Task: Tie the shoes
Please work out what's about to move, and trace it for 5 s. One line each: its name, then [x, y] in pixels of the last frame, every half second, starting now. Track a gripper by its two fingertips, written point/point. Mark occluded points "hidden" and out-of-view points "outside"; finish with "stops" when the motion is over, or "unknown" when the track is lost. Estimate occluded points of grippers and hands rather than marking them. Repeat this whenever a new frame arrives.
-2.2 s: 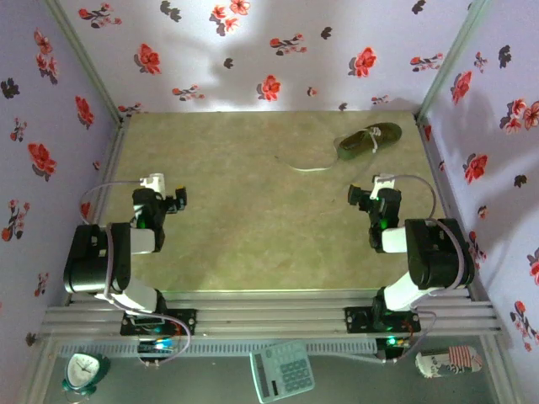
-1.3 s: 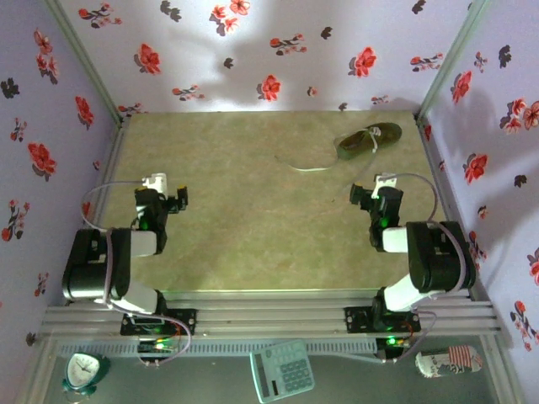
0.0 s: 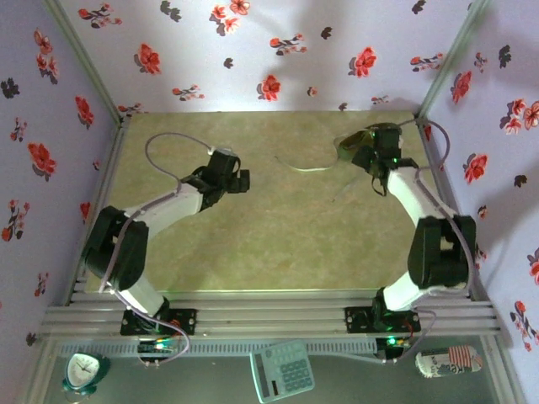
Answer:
olive green shoe: [369, 140] [369, 140] [369, 140] [369, 140] [368, 141] [363, 146] [354, 154] [352, 158] [349, 160] [328, 164] [295, 173]
white shoelace: [342, 158] [342, 158] [342, 158] [342, 158] [341, 159] [338, 163] [333, 170] [330, 174] [328, 175] [301, 171] [263, 171]
robot's left gripper: [212, 176]/[241, 175] [225, 169]/[253, 169] [226, 171]/[254, 171] [226, 173]/[254, 173] [236, 164]/[264, 161] [259, 156]/[281, 152] [268, 164]/[287, 161] [274, 168]/[290, 167] [281, 168]/[282, 168] [239, 152]/[240, 152] [154, 150]/[154, 149]
robot's right gripper: [362, 158]/[382, 168] [355, 142]/[367, 152] [350, 139]/[361, 148] [352, 143]/[360, 150] [356, 149]/[357, 149] [350, 154]/[350, 154] [347, 160]/[348, 161] [344, 165]/[344, 165] [344, 167]/[344, 167] [330, 166]/[331, 166] [290, 177]/[291, 177]

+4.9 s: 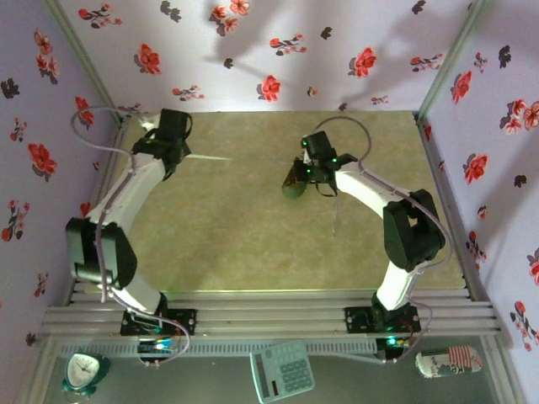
olive green shoe: [303, 169] [264, 187] [264, 195] [264, 202] [264, 207] stops
white shoelace: [266, 167] [248, 187] [248, 192] [248, 197] [253, 199] [264, 199] [263, 198] [256, 190] [257, 187] [270, 190] [278, 194]
robot's left gripper: [166, 148]/[166, 148] [135, 152]/[136, 152] [140, 160]/[140, 160] [162, 162]/[163, 161] [198, 158]/[198, 158] [223, 160]/[224, 160] [223, 159]/[223, 159] [206, 149]/[207, 149] [208, 118]/[209, 118] [265, 118]/[266, 118] [309, 171]/[310, 172]
robot's right gripper: [299, 173]/[300, 173] [270, 192]/[270, 191] [270, 216]/[271, 216] [267, 213]/[283, 210] [323, 202]/[341, 203] [322, 214]/[339, 213] [325, 215]/[332, 215] [325, 202]/[325, 202] [310, 189]/[311, 189] [307, 193]/[307, 193] [307, 198]/[308, 197]

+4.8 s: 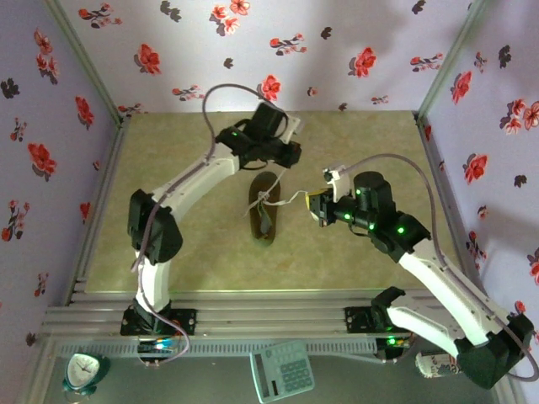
white shoelace: [277, 192] [278, 198] [279, 203] [279, 204] [278, 202] [277, 199] [275, 196] [275, 193] [274, 191] [271, 190] [269, 190]
robot's left gripper: [297, 154]/[298, 155] [306, 171]/[321, 177] [260, 165]/[277, 171] [236, 195]/[254, 199] [220, 211]/[238, 214] [233, 200]/[251, 202] [260, 180]/[275, 186] [279, 181]/[285, 183] [276, 178]/[277, 178] [257, 175]/[257, 175] [246, 169]/[247, 169]
robot's right gripper: [307, 197]/[308, 197] [307, 201]/[307, 201] [310, 199]/[310, 199] [295, 184]/[296, 184] [288, 174]/[288, 174] [282, 168]/[283, 168] [283, 162]/[284, 163] [284, 162]/[284, 162] [291, 160]/[291, 160] [279, 153]/[280, 153] [287, 165]/[301, 164]

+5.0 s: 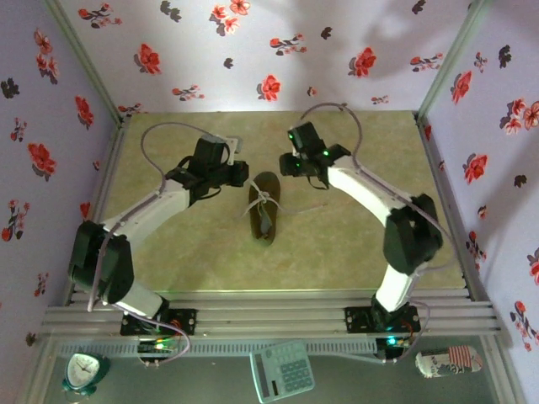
robot's left gripper: [246, 169]/[247, 169] [248, 161]/[248, 161] [249, 160]/[250, 160] [249, 159]/[250, 159] [249, 160]/[250, 160] [249, 159]/[250, 160] [249, 161]/[250, 161] [248, 161]/[249, 161] [245, 159]/[245, 159] [257, 157]/[258, 157] [242, 169]/[259, 169]
robot's right gripper: [286, 165]/[300, 163] [315, 189]/[328, 187] [310, 200]/[319, 205] [308, 201]/[317, 208] [309, 202]/[317, 208] [311, 203]/[311, 203] [315, 186]/[315, 187] [301, 177]/[302, 177] [301, 179]/[301, 179] [301, 186]/[301, 185] [297, 190]/[298, 190]

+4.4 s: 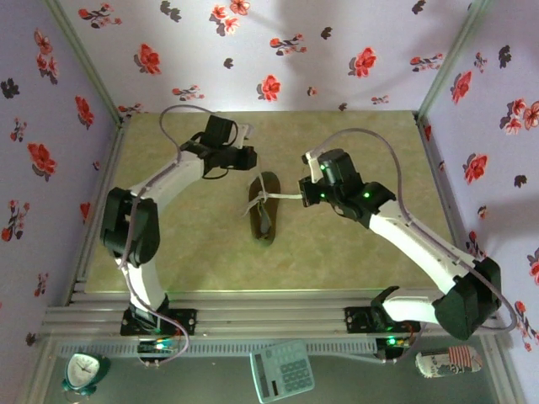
white shoelace: [270, 189] [270, 191] [270, 192] [269, 194] [269, 194] [266, 195] [261, 195] stops
robot's left gripper: [255, 160]/[255, 160] [249, 163]/[262, 163] [225, 193]/[236, 192] [227, 209]/[239, 209] [235, 209]/[245, 210] [240, 202]/[240, 202] [241, 195]/[242, 195] [243, 196]/[243, 196] [245, 197]/[245, 197] [246, 199]/[246, 199] [248, 201]/[249, 201]
robot's right gripper: [302, 183]/[303, 183] [298, 190]/[298, 189] [294, 188]/[295, 188] [293, 189]/[293, 189] [292, 190]/[293, 189] [288, 193]/[289, 193] [270, 219]/[271, 218] [263, 217]/[264, 217] [257, 210]/[257, 209] [253, 207]/[254, 207] [251, 199]/[251, 199]

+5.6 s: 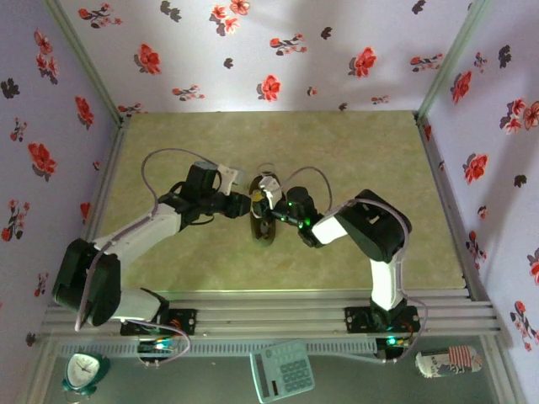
robot's left gripper: [247, 202]/[253, 204] [245, 202]/[254, 204] [240, 200]/[257, 205] [226, 192]/[245, 194] [233, 182]/[247, 180] [240, 178]/[248, 177] [246, 179]/[247, 179] [246, 179]/[247, 179] [242, 188]/[242, 188] [239, 195]/[240, 195] [239, 196]/[239, 196]
robot's right gripper: [250, 199]/[250, 198] [248, 193]/[248, 192] [245, 190]/[246, 190] [245, 189]/[246, 189] [244, 189]/[245, 189] [245, 190]/[245, 190] [245, 191]/[245, 190] [257, 211]/[270, 195] [277, 169]/[301, 164] [271, 167]/[287, 167] [264, 168]/[276, 169]

